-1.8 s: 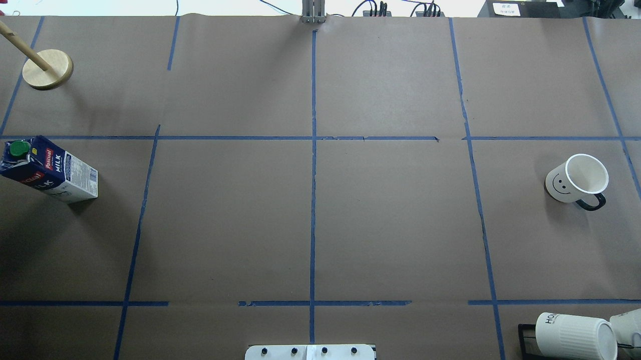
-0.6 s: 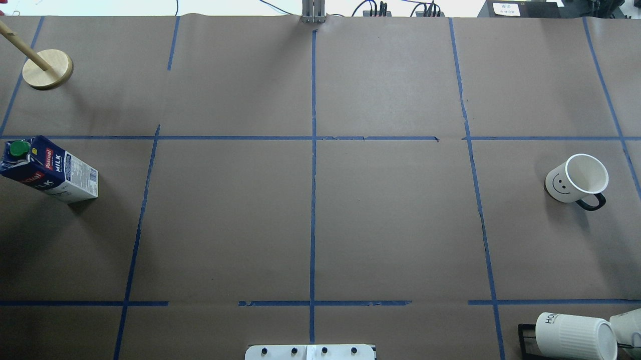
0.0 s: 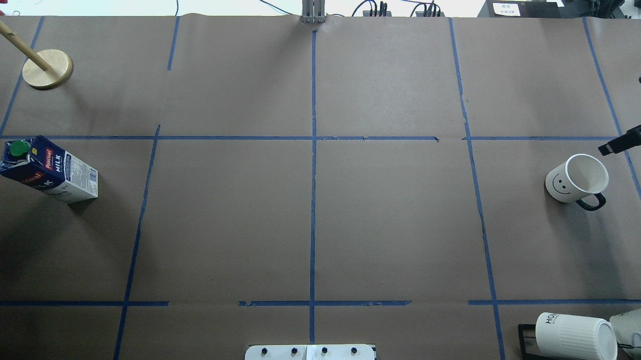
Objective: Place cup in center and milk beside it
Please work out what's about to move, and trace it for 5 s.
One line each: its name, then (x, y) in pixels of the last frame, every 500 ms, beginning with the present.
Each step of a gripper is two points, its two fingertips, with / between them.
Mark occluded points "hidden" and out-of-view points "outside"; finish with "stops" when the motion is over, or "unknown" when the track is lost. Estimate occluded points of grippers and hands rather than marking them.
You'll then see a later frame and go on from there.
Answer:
white smiley mug with black handle: (577, 180) (577, 180) (577, 180) (573, 172) (547, 149) (484, 115) (421, 125) (358, 134) (335, 141) (331, 148) (332, 150)
robot's right gripper: (600, 152)/(629, 138) (585, 168)/(613, 155) (581, 178)/(604, 166) (588, 174)/(590, 173) (570, 142)/(572, 141) (496, 111)/(498, 111) (403, 127)/(406, 127) (366, 138)/(369, 138) (354, 144)/(356, 144) (349, 151)/(352, 151) (344, 152)/(351, 153)

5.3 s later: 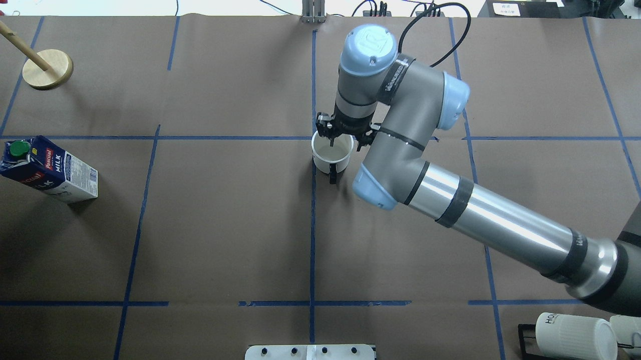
blue and white milk carton: (50, 170) (50, 170) (50, 170) (50, 170) (50, 170) (50, 170) (50, 170) (50, 170) (50, 170) (51, 168) (93, 137)
robot's left gripper: outside outside outside outside outside outside outside/(13, 131) outside/(30, 144) outside/(39, 157) (16, 159)/(48, 158) (67, 126)/(86, 125)
robot's right gripper: (336, 144)/(357, 147) (364, 106)/(403, 112) (491, 85)/(531, 82) (634, 124)/outside outside outside stops

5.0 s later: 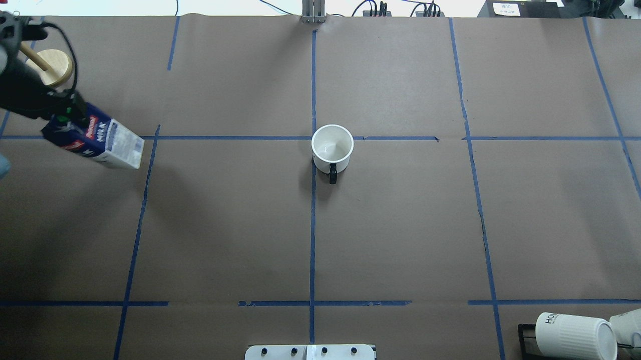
blue and white milk carton: (95, 136) (214, 146) (264, 142) (281, 142) (290, 141) stops
robot's left gripper: (72, 125)/(91, 124) (196, 130)/(215, 130) (252, 122)/(270, 122) (273, 129)/(291, 128) (277, 127)/(300, 126) (240, 96)/(284, 96) (108, 68)/(153, 76) outside outside outside outside

